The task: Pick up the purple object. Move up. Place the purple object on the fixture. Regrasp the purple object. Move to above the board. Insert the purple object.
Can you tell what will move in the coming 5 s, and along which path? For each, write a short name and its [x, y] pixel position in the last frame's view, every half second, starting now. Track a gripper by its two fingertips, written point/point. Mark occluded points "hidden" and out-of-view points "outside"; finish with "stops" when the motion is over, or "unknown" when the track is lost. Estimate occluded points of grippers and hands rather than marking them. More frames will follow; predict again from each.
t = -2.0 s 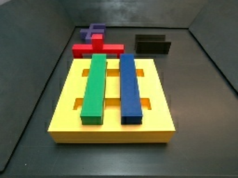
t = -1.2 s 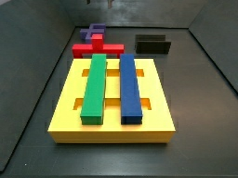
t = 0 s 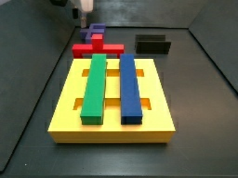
purple three-pronged block: [94, 34] [94, 34] [94, 34] [94, 34] [94, 34] [93, 34] [93, 33] [93, 32] [93, 30] [94, 22] [101, 20]
white robot gripper: [75, 19]/[84, 28] [79, 22]/[81, 31] [82, 26]/[82, 35] [84, 30]/[83, 39] [85, 31]/[83, 39] [85, 31]/[83, 37] [85, 31]/[83, 36] [85, 30]/[83, 35] [85, 29]/[84, 33] [85, 21]/[84, 25] [91, 19]/[91, 23]

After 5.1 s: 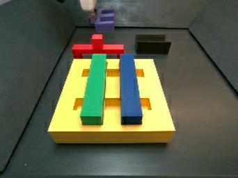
purple three-pronged block: [103, 20] [112, 19] [121, 18] [128, 16] [135, 16] [140, 18] [143, 20] [146, 22] [151, 18] [156, 14] [159, 13]
white robot gripper: [93, 19]/[93, 23] [102, 18]/[102, 23] [110, 16]/[110, 21] [115, 14]/[118, 19] [121, 15]/[125, 19] [126, 16]/[132, 21] [130, 18]/[138, 24] [134, 19]/[144, 23] [140, 16]/[152, 18] [147, 10]/[161, 10] [153, 7]/[167, 6]

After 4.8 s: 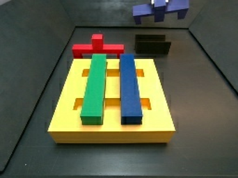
purple three-pronged block: [160, 10] [158, 17] [156, 26] [154, 33] [152, 37] stops
white robot gripper: [153, 4]/[167, 3] [153, 12]/[166, 11] [153, 21]/[166, 21] [151, 29]/[163, 29] [149, 33]/[161, 33] [144, 32]/[168, 33] [145, 33]/[170, 33] [144, 32]/[169, 33] stops

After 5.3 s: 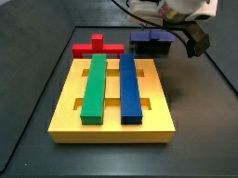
purple three-pronged block: [152, 38] [152, 38] [152, 38] [152, 38] [152, 38] [152, 37] [151, 37] [153, 28] [155, 17] hidden hidden
white robot gripper: [143, 32]/[167, 33] [142, 34]/[167, 35] [145, 34]/[164, 35] [148, 35]/[162, 36] [148, 35]/[161, 35] [148, 34]/[160, 35] [147, 34]/[160, 34] [149, 24]/[162, 24] [152, 11]/[164, 12] outside outside

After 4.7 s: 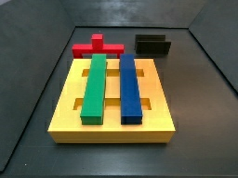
purple three-pronged block: hidden hidden hidden hidden hidden [112, 22] [110, 56] [109, 66] [109, 68] [109, 69] [109, 71]
white robot gripper: outside outside outside outside outside [100, 9]/[126, 10] [97, 47]/[122, 47] [96, 59]/[121, 59] [97, 61]/[122, 61] [97, 63]/[122, 62] [96, 64]/[121, 64]

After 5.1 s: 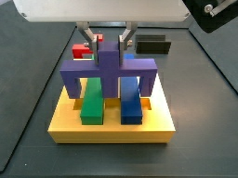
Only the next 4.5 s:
purple three-pronged block: [109, 72] [109, 72] [110, 73] [110, 78] [115, 81] [113, 86] [112, 87] [112, 88] [112, 89] [112, 93]
white robot gripper: [96, 65]/[121, 65] [97, 65]/[122, 65] [98, 67]/[122, 66] [98, 72]/[122, 72] [104, 75]/[127, 75] [102, 80]/[125, 80] [102, 81]/[125, 81] [102, 82]/[125, 82] [102, 83]/[125, 83] [103, 87]/[125, 87]

